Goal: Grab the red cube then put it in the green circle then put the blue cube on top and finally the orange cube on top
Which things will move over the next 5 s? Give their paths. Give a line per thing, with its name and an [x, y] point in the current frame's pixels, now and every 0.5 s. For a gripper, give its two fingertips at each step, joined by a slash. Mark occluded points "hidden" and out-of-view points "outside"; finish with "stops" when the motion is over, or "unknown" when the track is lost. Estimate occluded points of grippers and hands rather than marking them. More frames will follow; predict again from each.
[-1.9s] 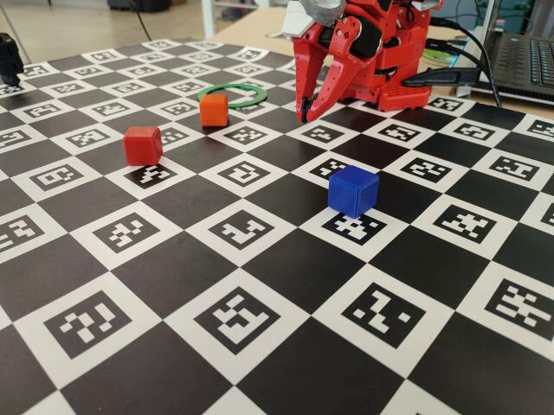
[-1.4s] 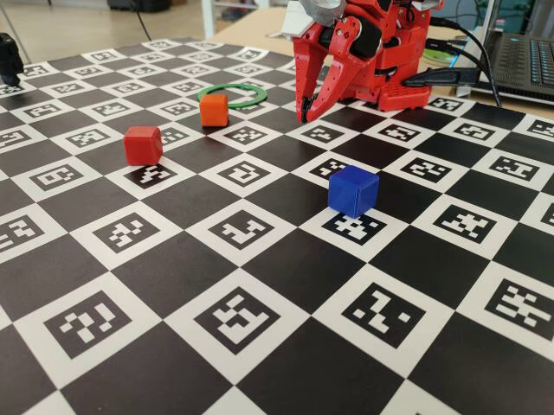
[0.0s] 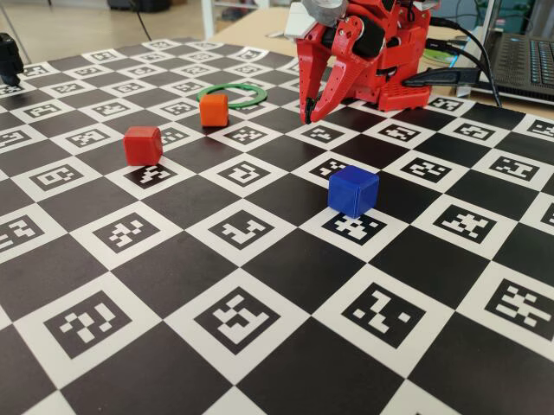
red robot gripper: [313, 122]/[305, 122] [299, 60]/[296, 58] outside outside [94, 33]/[189, 40] [95, 81]/[185, 79] [94, 132]/[180, 122] [81, 146]/[175, 138] [80, 149]/[175, 144] [84, 141]/[176, 146] [90, 139]/[174, 149]

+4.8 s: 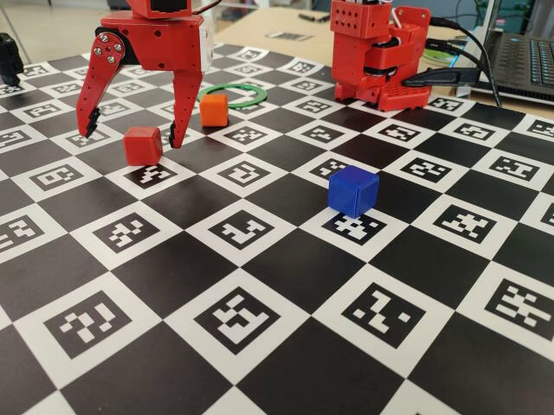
red cube: [143, 145] [143, 145] [151, 146] [157, 80] [175, 49] [203, 57] [230, 66] [234, 70] [234, 80] [236, 85] [236, 85]
red robot gripper: [85, 137]/[175, 148] [98, 142]/[173, 150] [125, 147]/[175, 150] [134, 84]/[178, 82] [153, 54]/[194, 49] [185, 64]/[217, 56] [217, 73]/[241, 63] [222, 79]/[243, 67] [222, 86]/[244, 75] [222, 84]/[247, 75] [215, 70]/[247, 63]

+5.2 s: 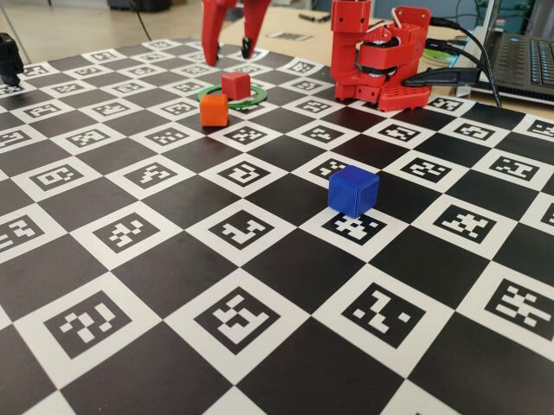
blue cube: [353, 191] [353, 191] [353, 191] [353, 191] [353, 191] [353, 191] [353, 191] [354, 191] [349, 172] [273, 67] hidden
red robot gripper: [212, 65]/[247, 58] outside outside [342, 61]/[394, 54] [338, 127]/[392, 108] [328, 194]/[383, 164] [316, 217]/[372, 184] [320, 213]/[367, 185] [330, 188]/[362, 166] [253, 77]/[291, 64] outside

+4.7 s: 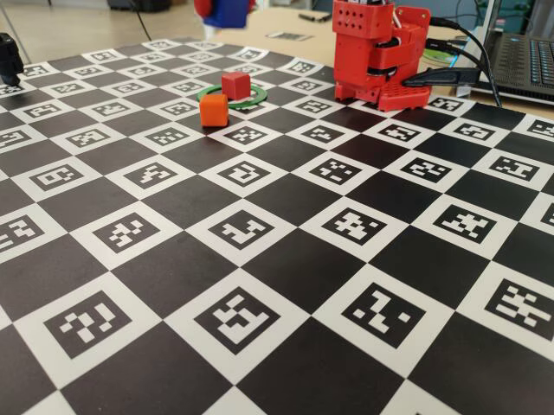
blue cube: [226, 9] hidden [239, 12] [235, 40] [237, 57] [235, 60] stops
red robot gripper: [205, 16]/[246, 9] outside [224, 18]/[251, 8] [222, 47]/[247, 36] [224, 64]/[247, 53] [222, 67]/[245, 57] [222, 69]/[244, 58] [214, 69]/[249, 60] outside [181, 48]/[233, 39] [181, 83]/[241, 74]

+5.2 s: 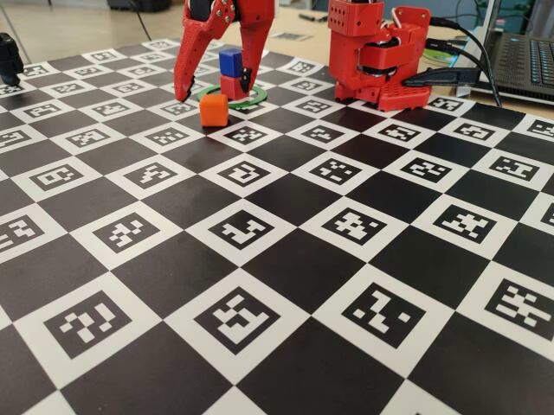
orange cube: [214, 111] [214, 111] [214, 111] [214, 111] [214, 111] [214, 111] [215, 110] [197, 63] hidden hidden [230, 10]
red robot gripper: [182, 101]/[245, 92] [169, 105]/[237, 103] [177, 119]/[244, 112] [165, 112]/[238, 113] [166, 110]/[241, 117] [182, 115]/[238, 119] [196, 118]/[236, 120] [177, 72]/[216, 74] outside outside [216, 22]/[241, 6]

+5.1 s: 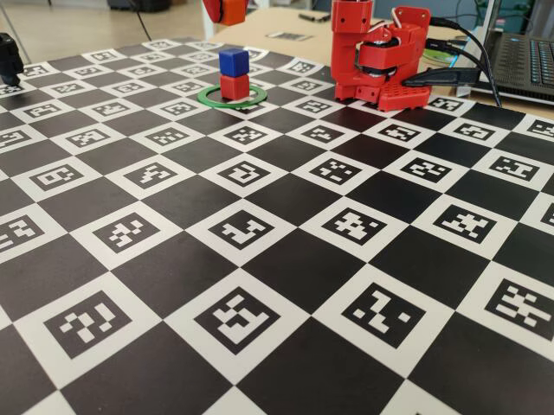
orange cube: [230, 10] [233, 26] [233, 33] [234, 37] stops
red robot gripper: [216, 22]/[241, 6] [220, 38]/[244, 21] [220, 45]/[244, 29] [221, 49]/[244, 33] [211, 50]/[245, 35] outside [169, 15]/[231, 20] [222, 64]/[255, 66] [277, 119]/[276, 117] [285, 122]/[281, 122] [296, 118]/[291, 118]

